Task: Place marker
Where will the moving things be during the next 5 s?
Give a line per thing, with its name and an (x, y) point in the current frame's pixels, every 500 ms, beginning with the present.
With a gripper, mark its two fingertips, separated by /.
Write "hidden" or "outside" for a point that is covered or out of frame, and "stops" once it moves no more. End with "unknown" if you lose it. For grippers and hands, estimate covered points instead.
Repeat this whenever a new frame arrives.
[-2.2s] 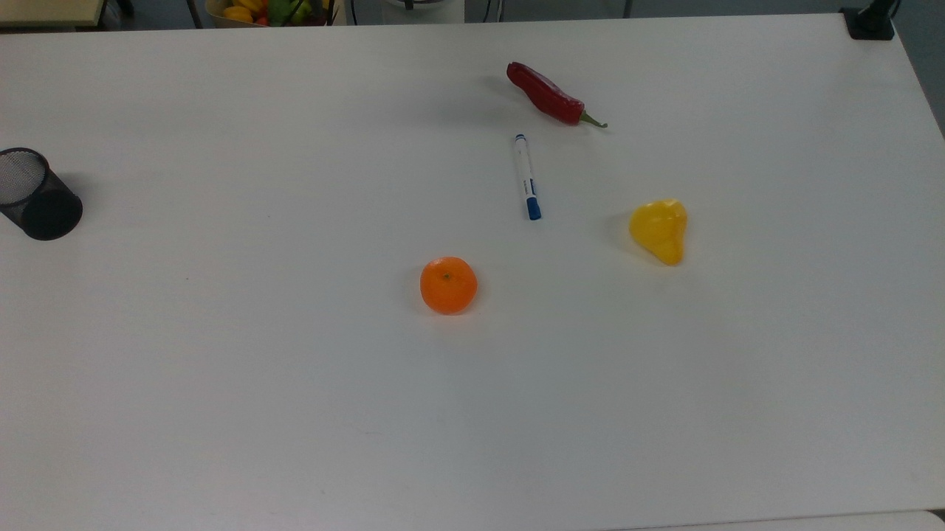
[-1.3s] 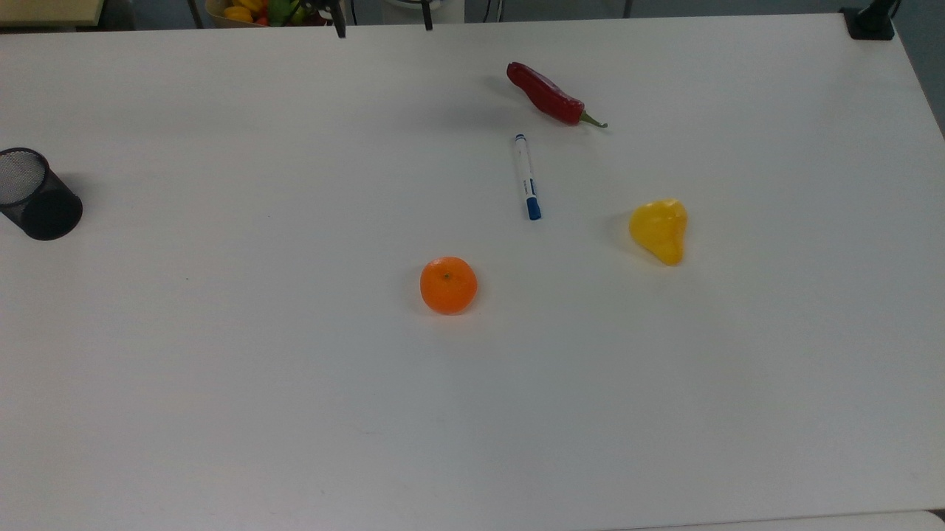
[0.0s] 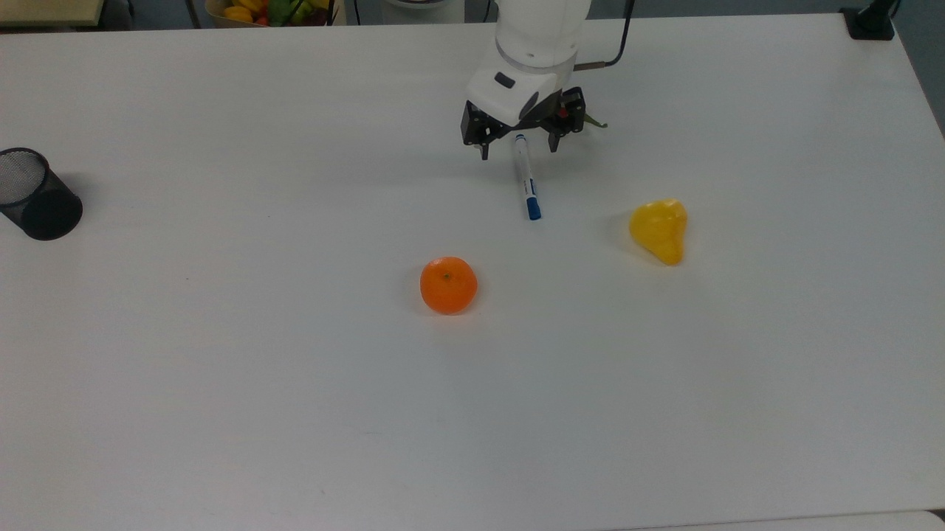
white marker with blue cap: (527, 177) (527, 177) (527, 177) (527, 177) (527, 177) (517, 165) (475, 107) (409, 43) (339, 5) (226, 28) (83, 65)
gripper: (487, 158)/(549, 148) (493, 175)/(552, 165) (499, 197)/(554, 187) (511, 203)/(548, 196) (526, 200)/(535, 198) (519, 194)/(530, 192) (477, 132)/(490, 131) (392, 45)/(406, 44) (327, 25)/(341, 25) (199, 46)/(213, 48) (53, 86)/(66, 90)

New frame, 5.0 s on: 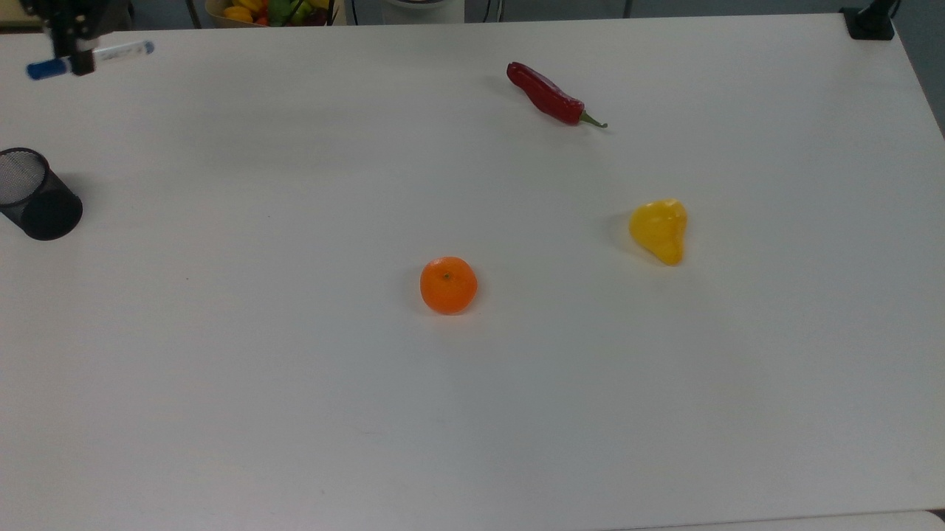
white marker with blue cap: (90, 59) (9, 121) (3, 154) (3, 158) (3, 167) (21, 186) stops
gripper: (64, 79)/(77, 83) outside outside outside outside outside outside (8, 64)/(70, 90) (142, 9)/(215, 20) (275, 7)/(356, 10) (312, 34)/(393, 29)

